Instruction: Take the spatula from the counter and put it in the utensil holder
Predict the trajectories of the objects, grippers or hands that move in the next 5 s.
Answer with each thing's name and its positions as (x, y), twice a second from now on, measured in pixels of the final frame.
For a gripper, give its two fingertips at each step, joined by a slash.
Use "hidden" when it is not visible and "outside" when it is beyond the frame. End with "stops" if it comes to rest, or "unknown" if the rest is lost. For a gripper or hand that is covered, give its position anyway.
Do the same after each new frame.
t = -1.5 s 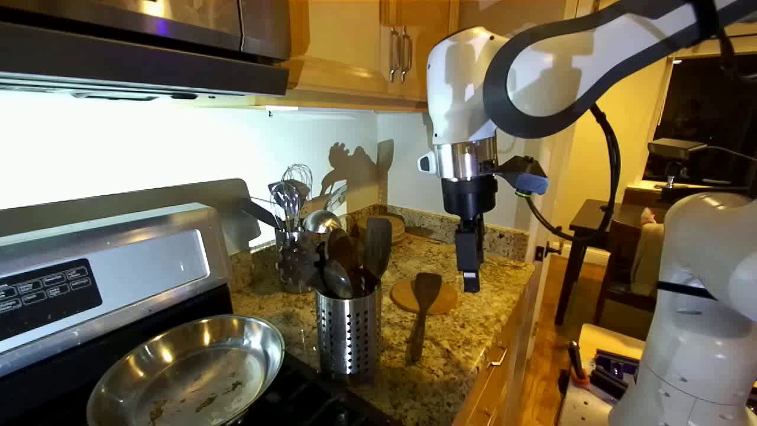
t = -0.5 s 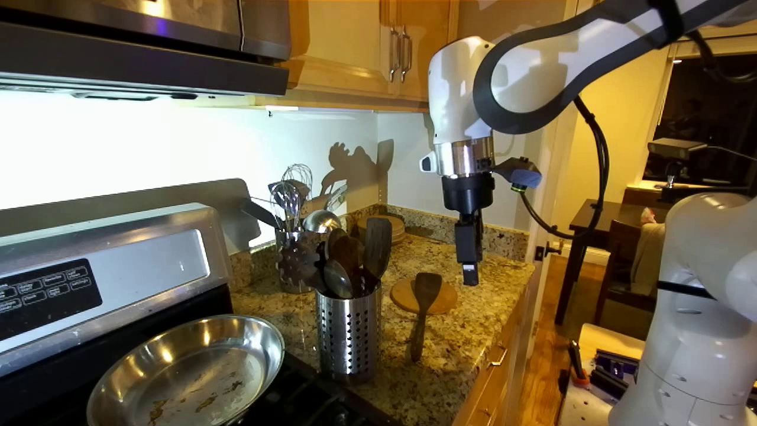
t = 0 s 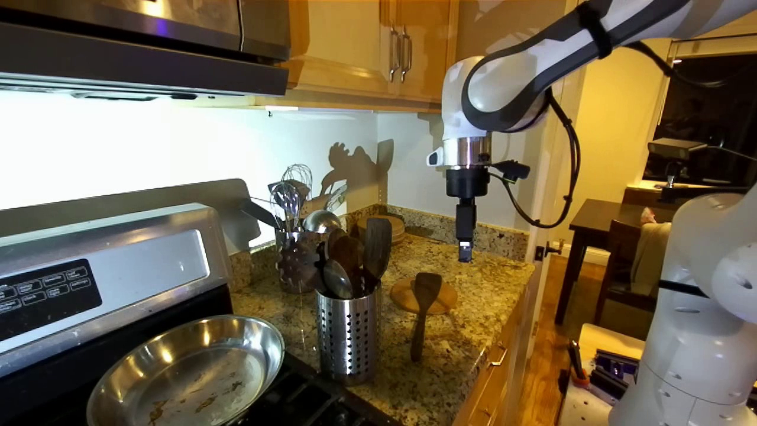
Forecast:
gripper: (467, 247)/(465, 259) (464, 244)/(462, 256) (461, 242)/(458, 253) (455, 227)/(454, 238) (453, 240)/(452, 250) (450, 242)/(449, 252) (447, 242)/(445, 251) (441, 246)/(440, 253) (433, 259)/(432, 267) (431, 269)/(429, 277) (430, 277)/(428, 283)

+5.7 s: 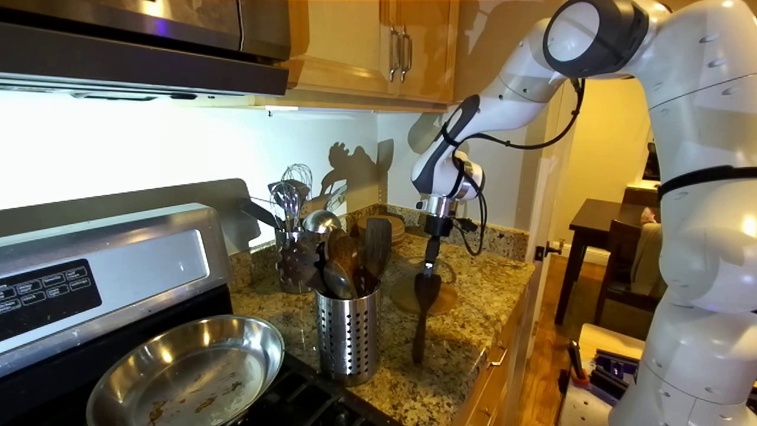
dark wooden spatula: (423, 312) (423, 313) (423, 314) (423, 315) (423, 318) (421, 320) (419, 314) (421, 302) (427, 286) (431, 263) (452, 275)
gripper: (430, 269)/(428, 276) (432, 275)/(432, 279) (434, 279)/(434, 279) (433, 283)/(434, 283) (429, 285)/(429, 285) (428, 283)/(428, 283) (430, 279)/(430, 278) (439, 271)/(438, 270) (446, 252)/(445, 251) (449, 225)/(448, 224) (446, 195)/(446, 195)

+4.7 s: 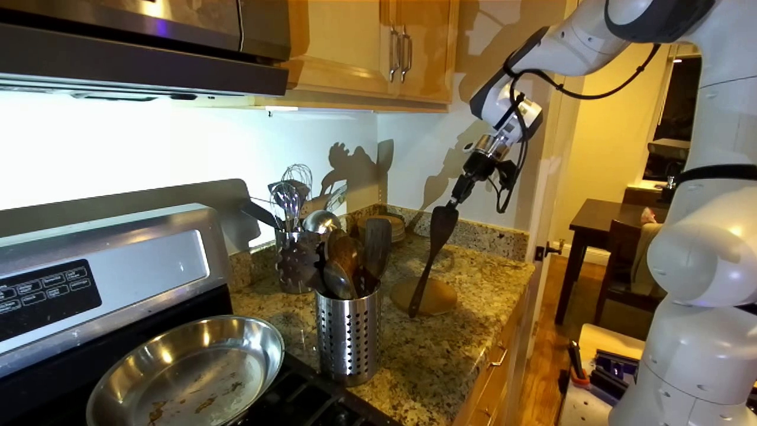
dark wooden spatula: (433, 254) (469, 293) (487, 307) (491, 310) stops
gripper: (449, 211)/(449, 211) (442, 194)/(442, 194) (443, 224)/(442, 224) (452, 232)/(446, 236) (470, 236)/(460, 242) (483, 247)/(473, 254) (485, 250)/(475, 257) (500, 267)/(490, 273) (508, 278)/(499, 280) (504, 283)/(497, 282) (502, 287)/(496, 286)

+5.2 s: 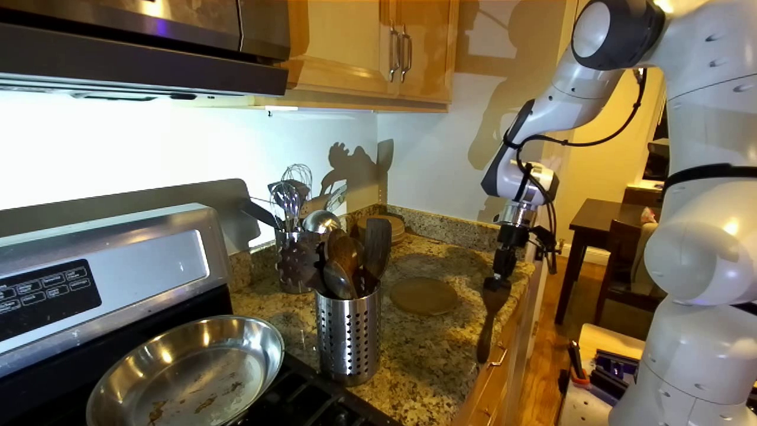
dark wooden spatula: (491, 315) (490, 315) (497, 324) (504, 326) (496, 306) (488, 285) (476, 262) (457, 234) (448, 222) (444, 217) (436, 204)
gripper: (501, 288)/(496, 287) (498, 287)/(496, 286) (494, 286)/(493, 285) (489, 286)/(488, 286) (486, 283)/(485, 282) (477, 258)/(477, 257) (465, 221)/(464, 221) (448, 191)/(448, 191) (439, 175)/(439, 175) (439, 178)/(439, 177) (430, 159)/(430, 159)

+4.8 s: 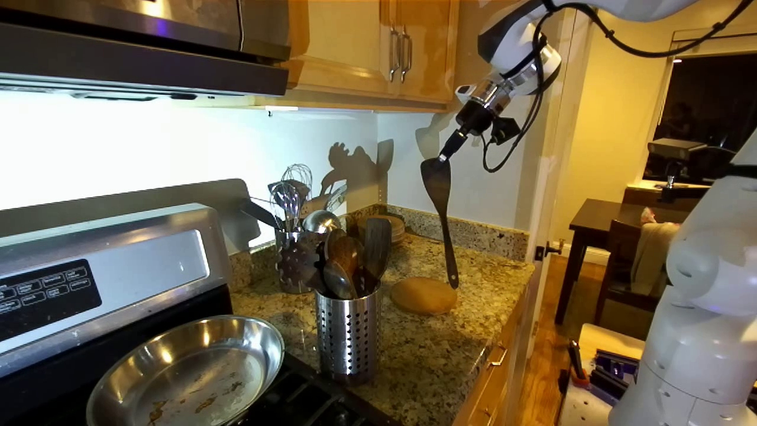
dark wooden spatula: (441, 214) (428, 188) (415, 159) (404, 134) (396, 98) (384, 79) (376, 112) (371, 160) (366, 208) (364, 243) (361, 272)
gripper: (435, 170)/(435, 170) (423, 141)/(423, 141) (410, 107)/(411, 107) (403, 79)/(404, 80) (402, 42)/(404, 43) (400, 12)/(402, 13) (388, 44)/(390, 45) (379, 97)/(381, 98) (366, 142)/(368, 143) (360, 180)/(363, 182) (355, 201)/(363, 205)

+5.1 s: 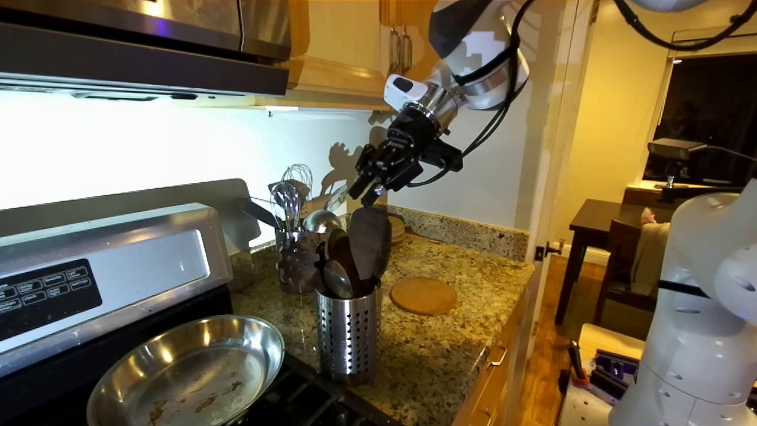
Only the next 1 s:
gripper: (354, 197)/(366, 204) (370, 161)/(393, 172) (401, 142)/(419, 150)

